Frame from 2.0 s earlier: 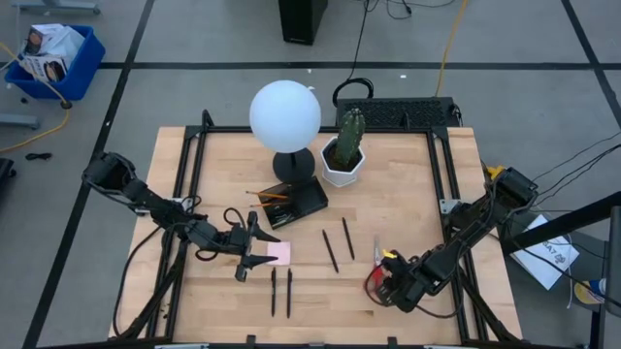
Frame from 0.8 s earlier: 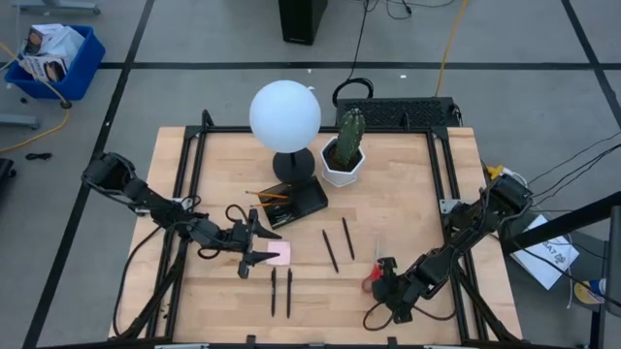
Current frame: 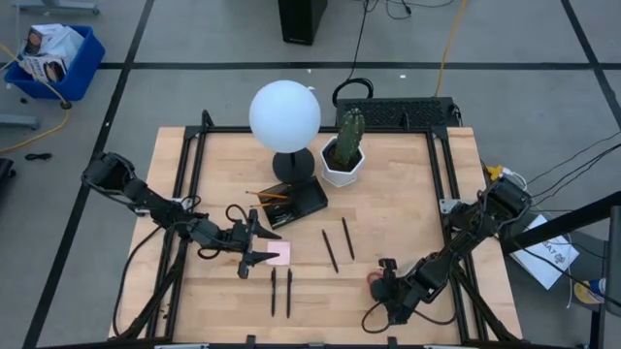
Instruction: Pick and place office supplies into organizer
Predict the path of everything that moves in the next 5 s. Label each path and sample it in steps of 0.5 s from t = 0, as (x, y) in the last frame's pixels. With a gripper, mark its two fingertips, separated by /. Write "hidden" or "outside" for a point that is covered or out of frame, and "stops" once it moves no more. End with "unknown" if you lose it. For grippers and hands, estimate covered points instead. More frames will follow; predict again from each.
red-handled scissors: (388, 275) (366, 262) (338, 256) (314, 241) (300, 221) (285, 206) (275, 199) (275, 193) (272, 194) (267, 199) (268, 201)
robot's left gripper: (282, 239)/(280, 255) (282, 239)/(280, 255) (280, 234)/(278, 250) (258, 218)/(260, 234) (245, 208)/(251, 224) (243, 204)/(250, 219) (244, 206)/(250, 221) stops
robot's right gripper: (374, 293)/(374, 292) (349, 279)/(349, 277) (329, 274)/(328, 273) (313, 264)/(313, 263) (304, 230)/(304, 228) (280, 221)/(280, 220) (274, 200)/(274, 199) (272, 195)/(272, 193) (271, 195)/(271, 191) (271, 199)/(271, 188) (276, 238)/(273, 227)

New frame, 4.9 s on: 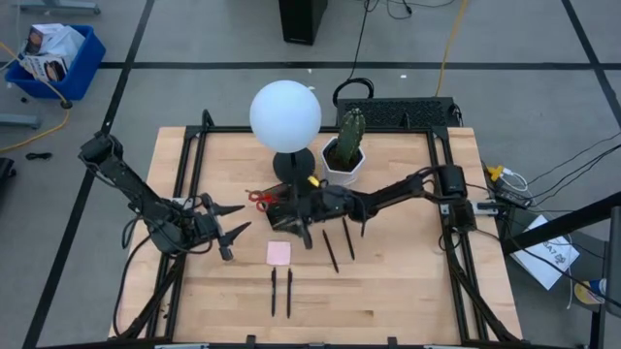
black pen: (348, 238) (348, 238) (348, 238) (348, 238) (348, 238) (345, 238) (341, 238) (338, 238) (329, 236) (321, 234) (310, 232)
robot's left gripper: (245, 207)/(251, 222) (247, 212)/(252, 227) (248, 213)/(252, 229) (249, 215)/(253, 230) (249, 215)/(253, 231) (249, 215)/(253, 231) (251, 220)/(253, 236) (251, 221)/(253, 238) (250, 219)/(252, 236) (252, 213)/(255, 227) (271, 215)/(272, 228)
robot's right gripper: (272, 227)/(271, 216) (295, 255)/(294, 245) (315, 264)/(317, 255) (339, 269)/(343, 261) (352, 260)/(359, 252) (344, 258)/(351, 248) (346, 252)/(352, 246) (352, 247)/(353, 246) (350, 249)/(351, 247) (340, 240)/(341, 238) (321, 237)/(322, 235)

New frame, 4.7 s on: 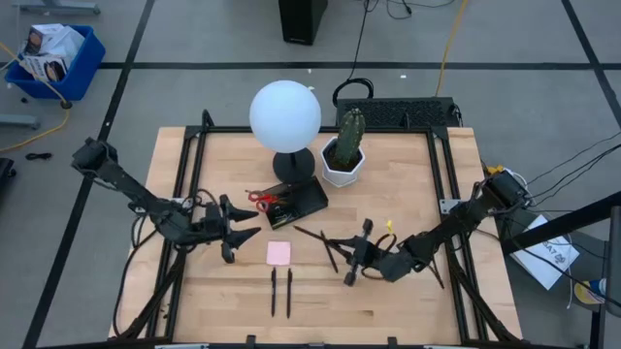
black pen: (313, 235) (308, 230) (302, 225) (298, 222) (298, 225) (300, 229) (294, 223) (279, 204) (275, 192) (276, 192) (276, 198)
robot's left gripper: (259, 214)/(261, 228) (276, 215)/(277, 228) (286, 214)/(286, 226) (300, 220)/(299, 233) (300, 224)/(299, 232) (299, 229)/(299, 231) (293, 223)/(293, 225) (271, 199)/(272, 201) (266, 186)/(267, 188) stops
robot's right gripper: (329, 242)/(330, 240) (319, 235)/(319, 233) (316, 230)/(317, 228) (314, 227)/(314, 225) (314, 229)/(314, 227) (313, 237)/(314, 232) (319, 254)/(319, 245) (322, 259)/(322, 251) stops

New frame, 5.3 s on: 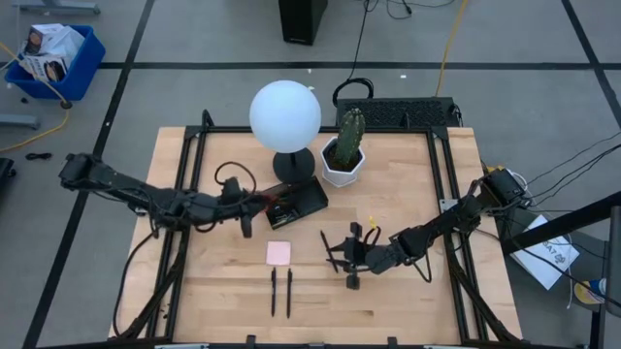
black pen: (330, 251) (330, 251) (330, 252) (328, 253) (324, 253) (324, 252) (314, 252) (304, 251) (298, 244) (293, 239) (293, 237)
robot's left gripper: (270, 198)/(272, 201) (269, 209)/(270, 213) (271, 213)/(272, 217) (272, 213)/(272, 217) (272, 214)/(272, 217) (273, 219)/(273, 224) (273, 215)/(274, 229) (274, 225)/(273, 237) (281, 232)/(279, 243) (282, 231)/(281, 240) (282, 233)/(282, 236)
robot's right gripper: (326, 259)/(327, 251) (325, 265)/(330, 254) (321, 266)/(329, 253) (330, 266)/(336, 256) (339, 257)/(340, 256) (336, 258)/(337, 257) (330, 254)/(331, 252) (317, 256)/(317, 254) (305, 246)/(305, 244) (302, 241)/(302, 239) (299, 238)/(300, 235)

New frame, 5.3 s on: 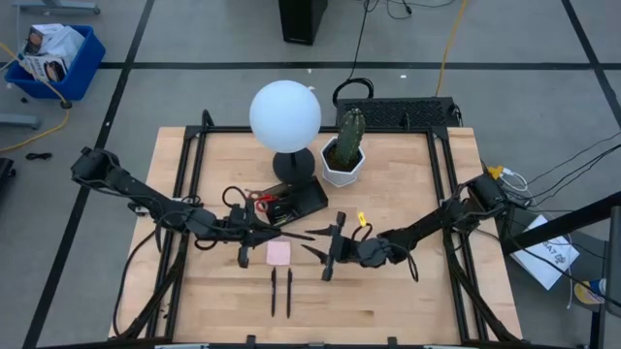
black pen: (293, 236) (278, 213) (272, 194) (272, 187) (273, 193) (273, 197) (273, 200) stops
robot's left gripper: (281, 231)/(281, 234) (269, 210)/(270, 213) (258, 189)/(259, 191) (258, 184)/(260, 186) (259, 185)/(261, 188) (261, 189)/(263, 192) (262, 203)/(264, 207) (267, 223)/(268, 228) (260, 230)/(261, 236) (257, 237)/(257, 243) (257, 237)/(257, 243)
robot's right gripper: (301, 242)/(305, 231) (313, 255)/(319, 238) (315, 259)/(320, 244) (314, 257)/(319, 241) (314, 256)/(319, 242) (314, 257)/(319, 242) (310, 258)/(313, 243) (304, 246)/(308, 235) (297, 246)/(302, 236) (288, 241)/(294, 232) (285, 248)/(290, 239)

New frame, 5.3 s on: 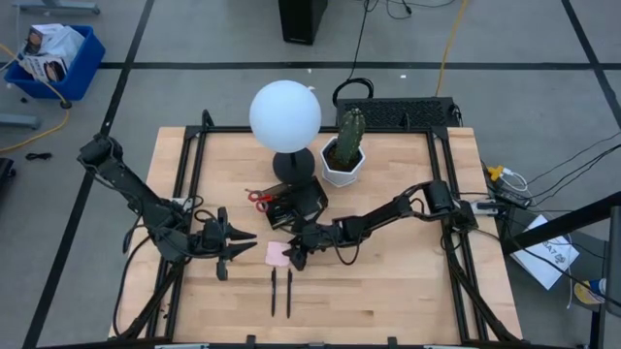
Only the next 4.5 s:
pink sticky note pad: (278, 254) (277, 257) (280, 258) (288, 245) (297, 227) (305, 210) (308, 202) stops
robot's right gripper: (289, 256)/(294, 248) (294, 255)/(295, 253) (292, 254)/(292, 254) (297, 237)/(297, 237) (315, 212)/(315, 212) (319, 194)/(319, 194) (314, 195)/(314, 195) (313, 195)/(313, 195) (314, 194)/(314, 192) (305, 193)/(305, 183)

